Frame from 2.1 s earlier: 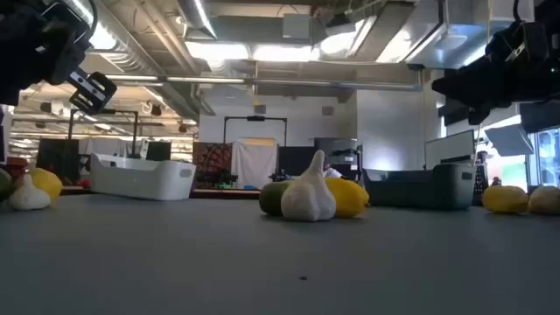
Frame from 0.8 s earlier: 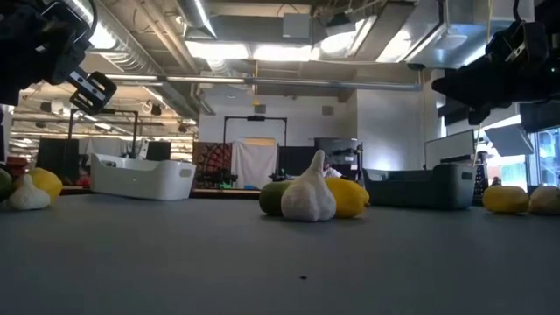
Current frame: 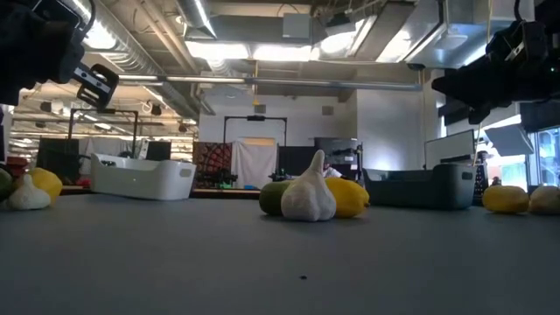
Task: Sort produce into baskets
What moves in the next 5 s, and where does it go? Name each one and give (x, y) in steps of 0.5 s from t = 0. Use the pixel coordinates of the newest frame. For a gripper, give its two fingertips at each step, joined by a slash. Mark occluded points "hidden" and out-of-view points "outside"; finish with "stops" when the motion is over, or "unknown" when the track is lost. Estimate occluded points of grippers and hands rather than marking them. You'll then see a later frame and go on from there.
robot's left gripper: (66, 29)/(65, 28) (104, 37)/(104, 36) (152, 57)/(152, 56) (163, 55)/(163, 54) (185, 30)/(185, 30) (220, 16)/(220, 16) (230, 26)/(230, 26) (230, 26)/(230, 26) (231, 21)/(231, 21) (233, 29)/(229, 12) (233, 30)/(229, 12)
robot's right gripper: (431, 87)/(431, 89) (431, 88)/(430, 90) (426, 89)/(426, 90) (399, 75)/(399, 77) (370, 65)/(369, 67) (354, 58)/(353, 60) (341, 52)/(341, 54) (337, 68)/(334, 80) (329, 115)/(332, 131) (336, 162)/(338, 175) (339, 196)/(343, 202)

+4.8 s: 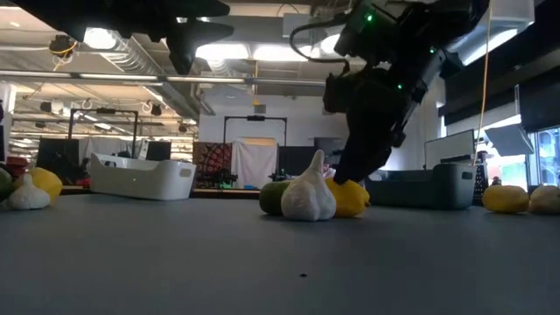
yellow lemon: (344, 198) (345, 197) (351, 169) (370, 132) (385, 133) (390, 152) hidden hidden hidden hidden hidden
robot's left gripper: (233, 30)/(229, 12) (233, 30)/(229, 14) (233, 32)/(229, 15) (233, 33)/(230, 17) (234, 35)/(231, 20) (234, 35)/(231, 20) (234, 35)/(231, 20) (234, 35)/(231, 20) (233, 36)/(230, 21) (231, 40)/(228, 26) (230, 42)/(227, 28)
robot's right gripper: (337, 185)/(341, 194) (340, 199)/(341, 201) (349, 163)/(349, 166) (374, 133)/(375, 136) (384, 137)/(388, 138) (386, 157)/(392, 157) (385, 186)/(391, 184) (381, 189)/(389, 188) (381, 162)/(391, 161) (401, 98)/(408, 102) (458, 140)/(470, 141)

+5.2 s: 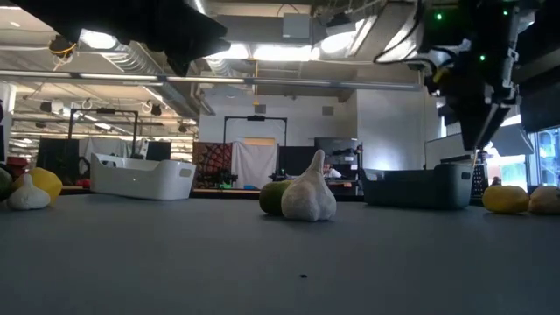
yellow lemon: (506, 199) (506, 199) (504, 199) (500, 199) (490, 192) (479, 185) (463, 170) (432, 137) (424, 138) (417, 148) hidden
robot's left gripper: (230, 45)/(226, 33) (230, 48)/(227, 36) (230, 49)/(228, 36) (230, 49)/(228, 35) (229, 53)/(226, 40) (228, 56)/(225, 43) stops
robot's right gripper: (471, 153)/(484, 152) (489, 179)/(505, 174) (500, 193)/(516, 185) (495, 202)/(513, 196) (492, 200)/(506, 195) (487, 195)/(500, 191) (464, 167)/(475, 167) (421, 132)/(431, 132) (420, 138)/(431, 136) (411, 158)/(421, 156) (417, 187)/(426, 183)

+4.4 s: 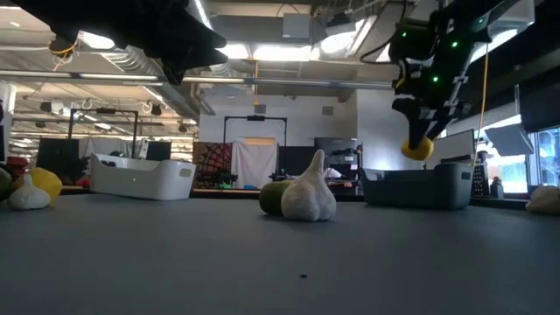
robot's left gripper: (227, 58)/(225, 45) (227, 58)/(225, 45) (227, 57)/(225, 45) (227, 58)/(225, 45) (231, 82)/(229, 63) (254, 126)/(256, 112) (271, 154)/(273, 148) (286, 184)/(286, 177) (288, 189)/(288, 182) (289, 184)/(290, 182) (288, 183)/(288, 183)
robot's right gripper: (411, 151)/(422, 150) (416, 184)/(425, 180) (416, 191)/(427, 186) (392, 143)/(404, 141) (313, 42)/(319, 55) (315, 26)/(318, 44) (318, 13)/(323, 33) (324, 37)/(329, 53) (326, 53)/(333, 67) stops

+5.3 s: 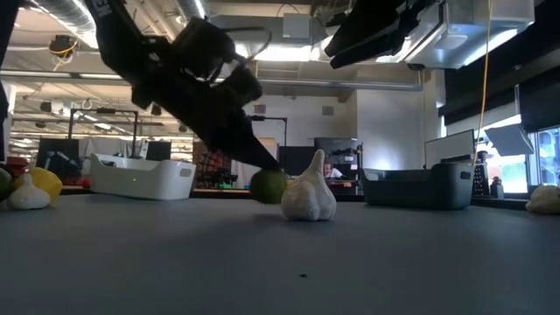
green lime: (269, 186) (247, 168) (250, 189) (257, 195) (257, 195) (258, 194) (256, 180) (237, 152) (199, 130) (175, 132) (168, 136)
robot's left gripper: (277, 165)/(277, 165) (255, 149)/(255, 149) (245, 156)/(246, 156) (248, 153)/(249, 153) (251, 175)/(259, 171) (253, 193)/(261, 192) (260, 190)/(263, 190) (233, 148)/(238, 147) (193, 123)/(200, 123) (167, 132)/(176, 133) (169, 148)/(178, 150)

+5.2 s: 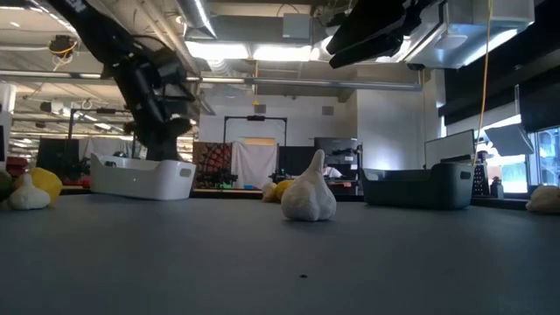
robot's left gripper: (167, 162)/(175, 164) (161, 179)/(169, 181) (158, 180)/(169, 184) (161, 164)/(172, 166) (161, 145)/(171, 146) (151, 164)/(162, 166) (145, 175)/(157, 176) (146, 175)/(158, 176) (142, 175)/(160, 176) (137, 178)/(157, 179) (143, 177)/(159, 179)
robot's right gripper: (329, 52)/(333, 67) (329, 52)/(333, 67) (329, 51)/(332, 67) (328, 51)/(332, 67) (329, 51)/(333, 67) (329, 52)/(333, 67) (329, 52)/(333, 68) (329, 53)/(333, 68) (329, 53)/(333, 68) (325, 85)/(330, 99) (311, 143)/(322, 152)

